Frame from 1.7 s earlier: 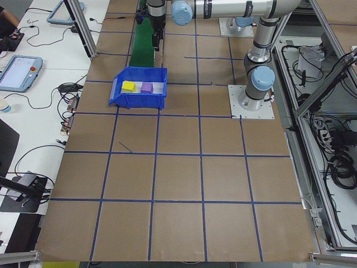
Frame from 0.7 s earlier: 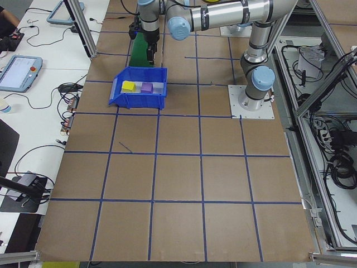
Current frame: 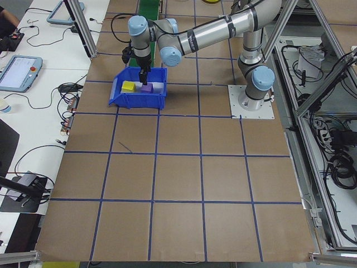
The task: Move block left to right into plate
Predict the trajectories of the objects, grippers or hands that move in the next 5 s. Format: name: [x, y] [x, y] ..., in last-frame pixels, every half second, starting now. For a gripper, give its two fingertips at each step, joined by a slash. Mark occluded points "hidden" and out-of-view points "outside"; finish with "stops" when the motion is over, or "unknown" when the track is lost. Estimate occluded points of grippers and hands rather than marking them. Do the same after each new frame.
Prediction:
purple block: [147, 88] [147, 88] [146, 88] [146, 88] [144, 78] [142, 60] [142, 58] [142, 57] [142, 55] [142, 53] [142, 50]
robot's left gripper: [145, 86]/[149, 74] [147, 88]/[151, 76] [145, 92]/[149, 80] [147, 94]/[148, 90] [141, 84]/[142, 81] [142, 52]/[143, 50] [144, 48]/[145, 45] [140, 58]/[143, 49] [138, 57]/[141, 47] [130, 58]/[133, 48] [124, 77]/[128, 65]

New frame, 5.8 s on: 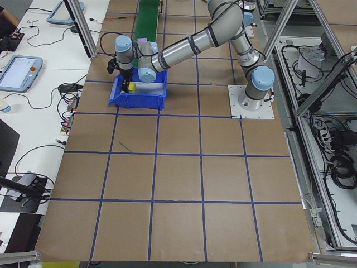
purple block: [143, 44] [143, 41] [144, 38] [144, 35] hidden hidden hidden hidden [146, 20] [146, 18] [147, 14]
yellow block: [129, 87] [130, 74] [131, 60] [132, 47] [134, 50] [136, 53] [137, 56] [138, 53] [139, 50] [139, 46] [139, 42]
robot's left gripper: [128, 90]/[129, 85] [124, 85]/[126, 82] [121, 61]/[122, 57] [130, 46]/[131, 42] [133, 58]/[136, 49] [135, 62]/[138, 50] [140, 53]/[142, 42] [157, 44]/[159, 34] [168, 43]/[169, 32] stops
robot's right gripper: outside outside outside outside outside outside outside outside outside outside [144, 1]/outside

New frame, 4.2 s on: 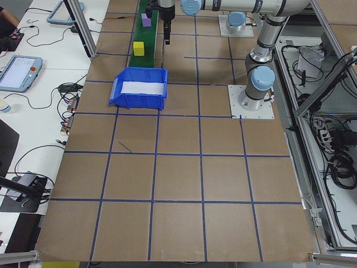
purple block: [146, 20] [146, 17] [147, 14] [147, 11] [148, 8] [148, 6] [148, 4] hidden hidden hidden hidden
yellow block: [139, 49] [139, 45] [140, 41] [140, 38] [141, 35] [141, 31] [142, 28] [142, 25] [143, 23] [143, 20] [143, 17]
robot's right gripper: outside outside [143, 2]/outside [144, 6]/[145, 3] [146, 9]/[147, 6] [149, 8]/[149, 7] outside outside outside outside outside

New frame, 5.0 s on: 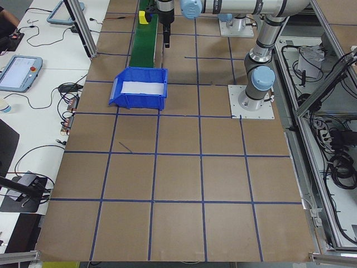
yellow block: [143, 17] [144, 15] [144, 12] [144, 9] [146, 7] [147, 4] [147, 3] hidden hidden hidden hidden
robot's right gripper: outside outside outside [146, 2]/outside [144, 9]/[145, 7] [146, 6]/[146, 4] outside outside outside outside outside

